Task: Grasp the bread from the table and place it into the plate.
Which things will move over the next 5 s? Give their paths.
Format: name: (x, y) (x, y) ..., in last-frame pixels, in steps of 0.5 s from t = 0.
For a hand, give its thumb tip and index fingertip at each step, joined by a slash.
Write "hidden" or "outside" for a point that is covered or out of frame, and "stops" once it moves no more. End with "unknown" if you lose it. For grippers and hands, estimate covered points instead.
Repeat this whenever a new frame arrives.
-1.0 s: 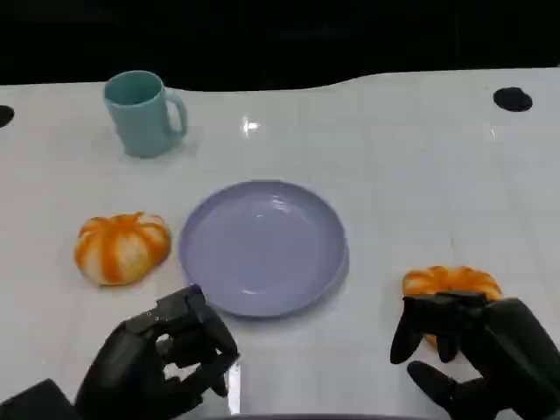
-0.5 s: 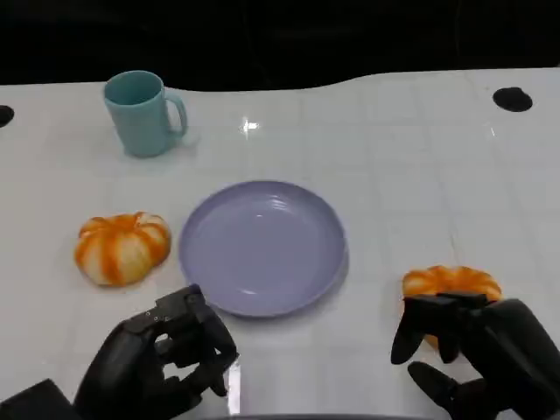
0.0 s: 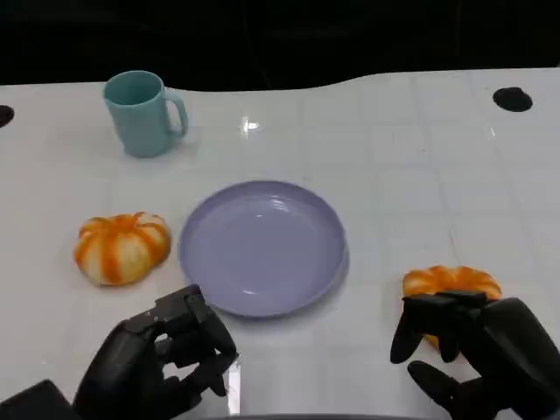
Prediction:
orange striped bread roll: (452, 307) (452, 307) (452, 307) (452, 307) (450, 304) (447, 301) (440, 293) (418, 260) (341, 230) (301, 224) (283, 234)
left robot hand: (235, 354)/(233, 352) (237, 354)/(234, 351) (239, 353)/(236, 350) (241, 352)/(237, 349) (244, 354)/(240, 352) (247, 357)/(243, 354) (245, 356)/(242, 354) (246, 354)/(242, 352) (249, 357)/(246, 354) stops
right robot hand: (410, 366)/(396, 360) (425, 363)/(403, 323) (440, 361)/(410, 286) (454, 359)/(417, 249) (443, 353)/(409, 261) (431, 347)/(402, 273) (418, 340)/(397, 303) (398, 304)/(381, 270) (320, 271)/(306, 235) (288, 263)/(271, 218) (289, 276)/(267, 208)

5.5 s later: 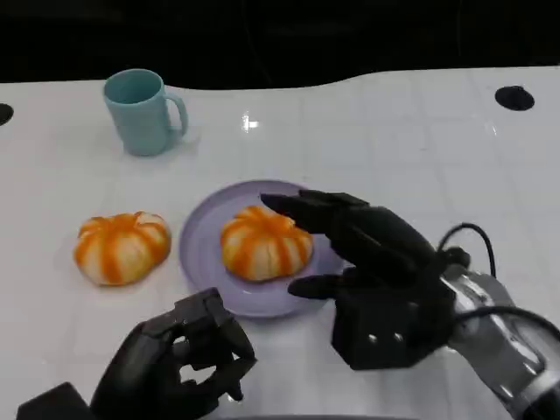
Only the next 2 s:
right robot hand: (291, 289)/(263, 198) (347, 305)/(317, 250) (403, 321)/(372, 303) (416, 340)/(391, 331) (426, 355)/(406, 354)

